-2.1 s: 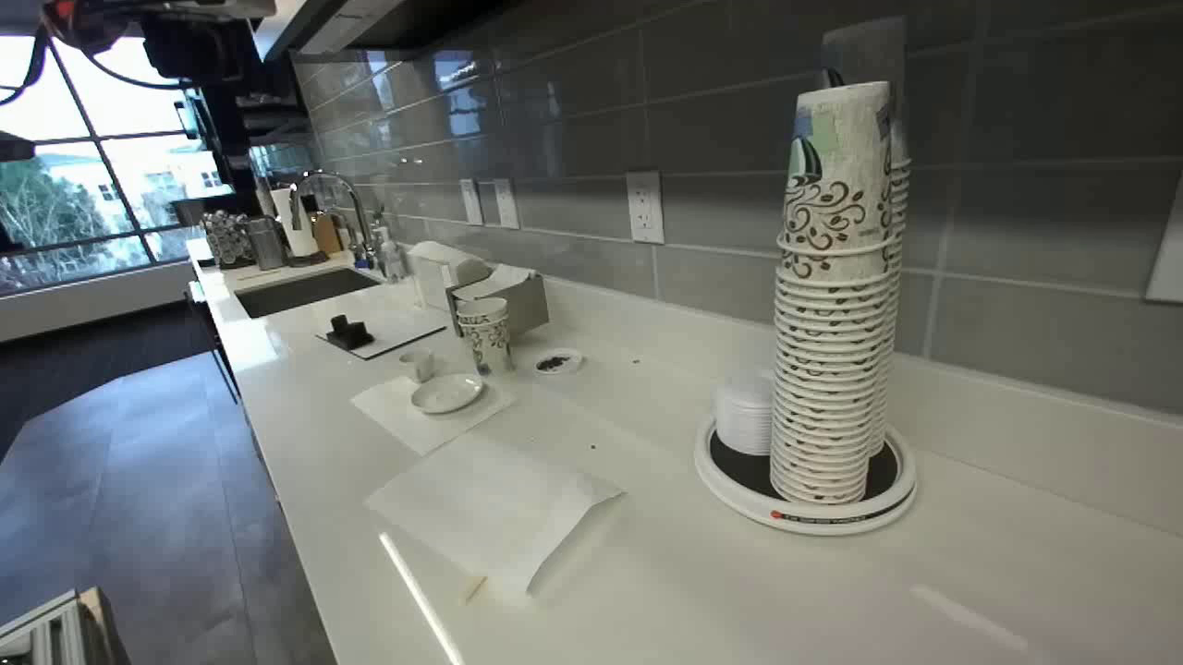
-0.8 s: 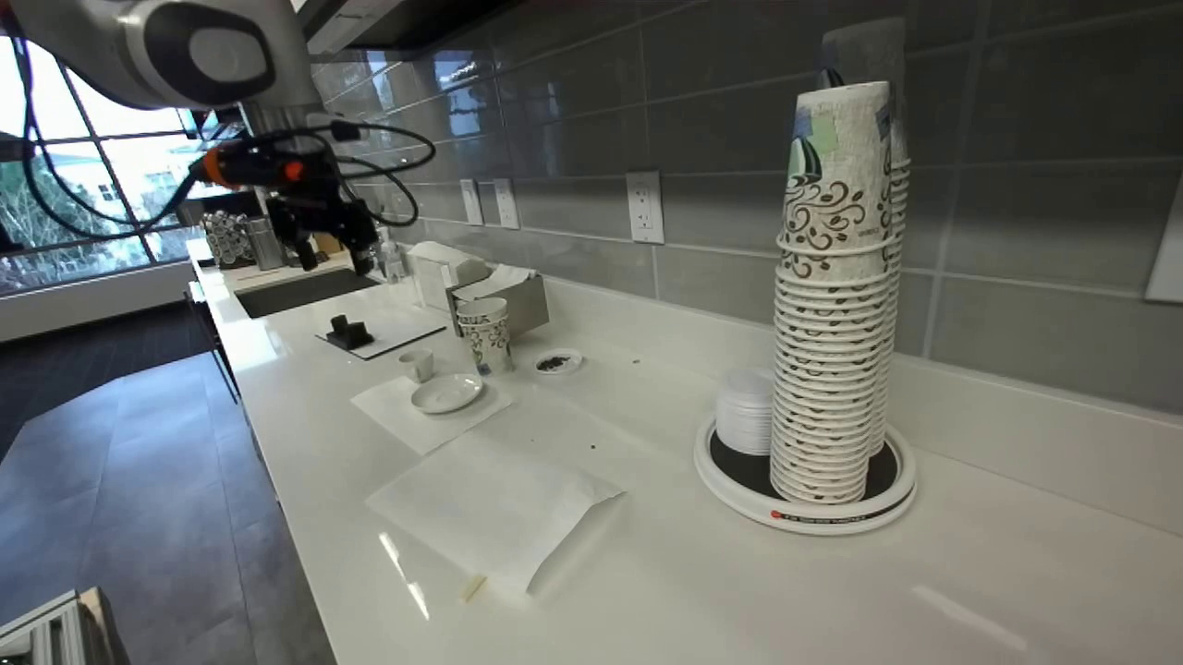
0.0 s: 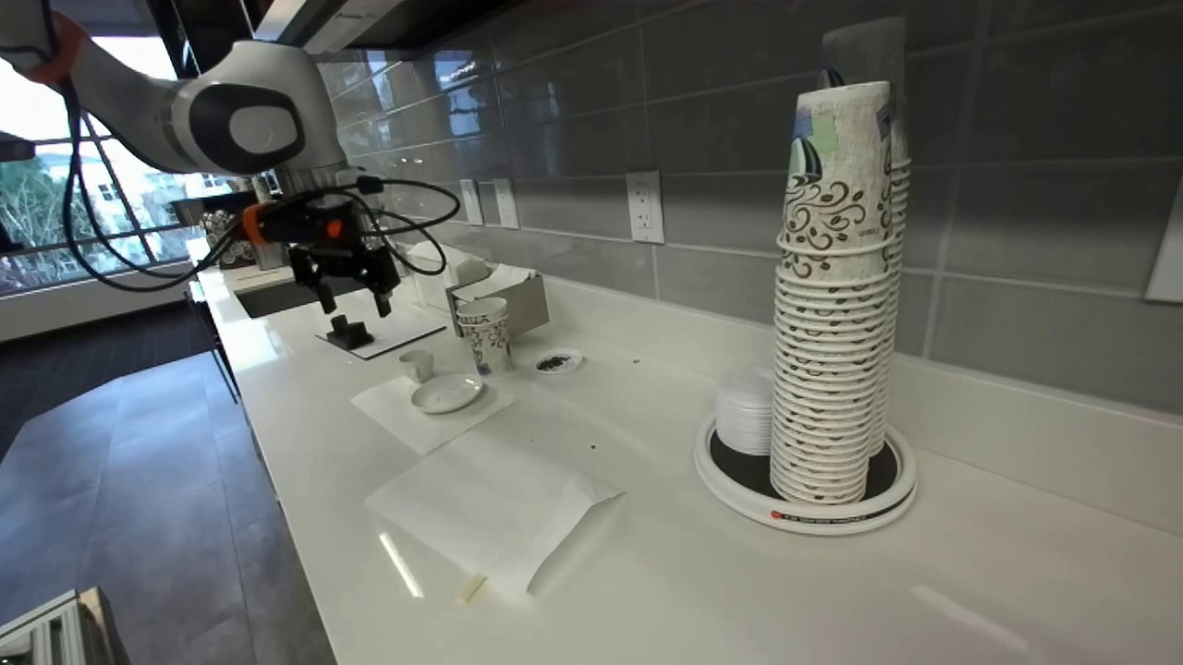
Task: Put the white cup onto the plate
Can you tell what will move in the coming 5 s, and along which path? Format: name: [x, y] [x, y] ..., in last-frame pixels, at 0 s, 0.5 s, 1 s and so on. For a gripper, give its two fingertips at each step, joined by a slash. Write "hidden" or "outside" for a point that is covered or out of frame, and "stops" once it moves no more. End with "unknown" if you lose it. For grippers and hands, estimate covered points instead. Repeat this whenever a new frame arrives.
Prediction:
small white cup: [418, 366] [418, 366] [418, 366] [421, 364] [425, 362] [421, 355] [404, 349] [402, 343] [408, 341] [415, 342] [416, 334]
gripper: [386, 315]/[336, 312] [415, 340]/[367, 343] [439, 361]/[394, 367] [439, 365]/[407, 371] [427, 375]/[417, 376] [424, 370]/[418, 371] [400, 360]/[395, 362] [393, 342]/[387, 345] [405, 350]/[401, 355] [410, 336]/[406, 341] [404, 318]/[399, 324]

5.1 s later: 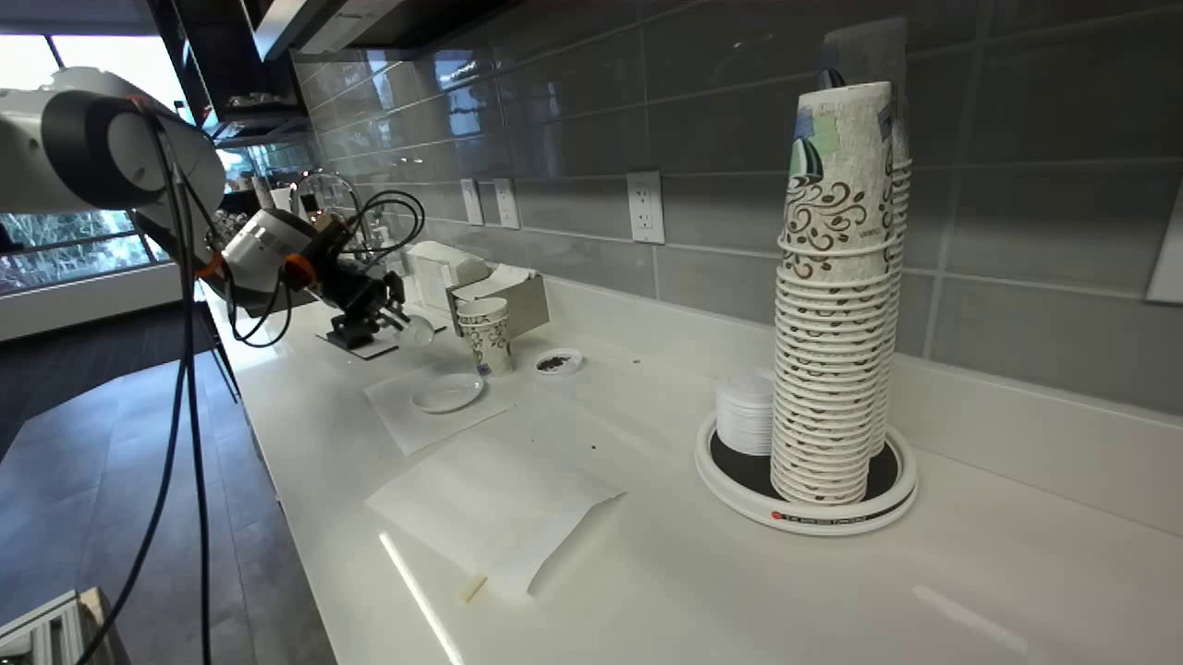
small white cup: [416, 332] [423, 326] [421, 322] [418, 319] [416, 312] [416, 285] [414, 296] [420, 334] [421, 333] [428, 337] [438, 359]
gripper: [404, 317]/[400, 322] [412, 309]/[408, 313] [399, 329]/[394, 334] [394, 356]/[389, 360] [400, 305]/[396, 309] [401, 286]/[397, 289] [399, 304]/[395, 305] [404, 349]/[399, 349] [403, 348]/[398, 347] [413, 352]/[409, 351] [424, 380]/[419, 378]

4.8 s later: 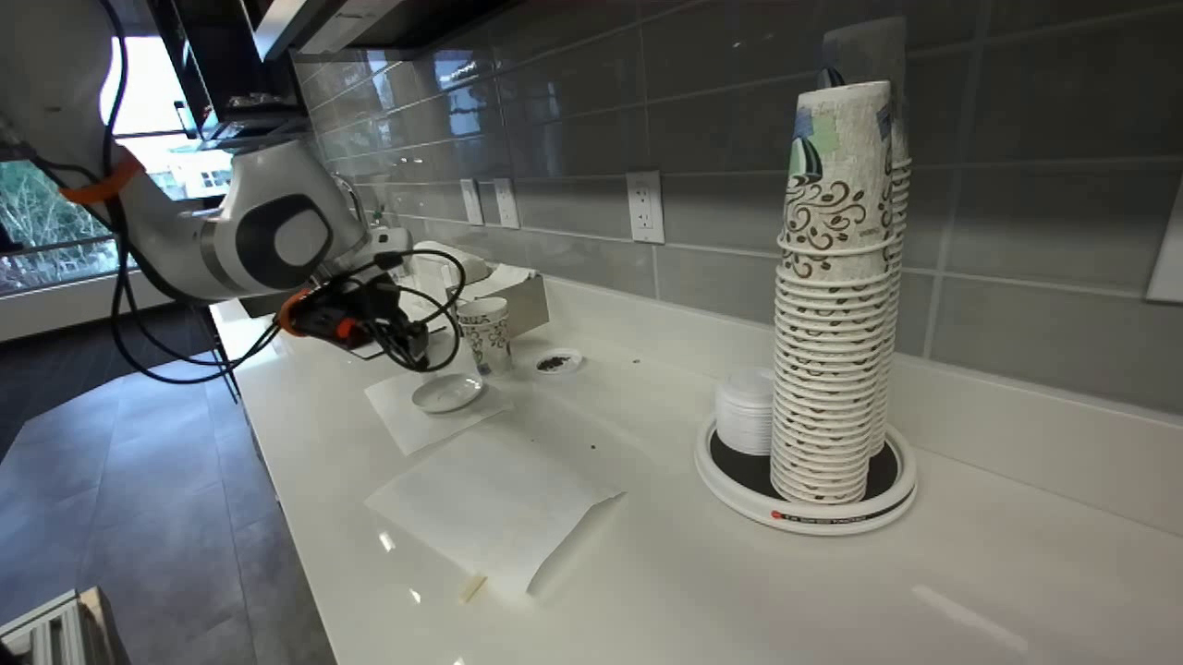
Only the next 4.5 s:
small white cup: [436, 347] [440, 375] stops
gripper: [423, 367]/[418, 366] [423, 393]/[419, 391] [433, 397]/[429, 395] [434, 400]/[429, 398] [433, 399]/[428, 397] [428, 398]/[424, 396] [430, 400]/[426, 398] [434, 401]/[418, 394] [419, 400]/[382, 386] [389, 343]/[355, 335]

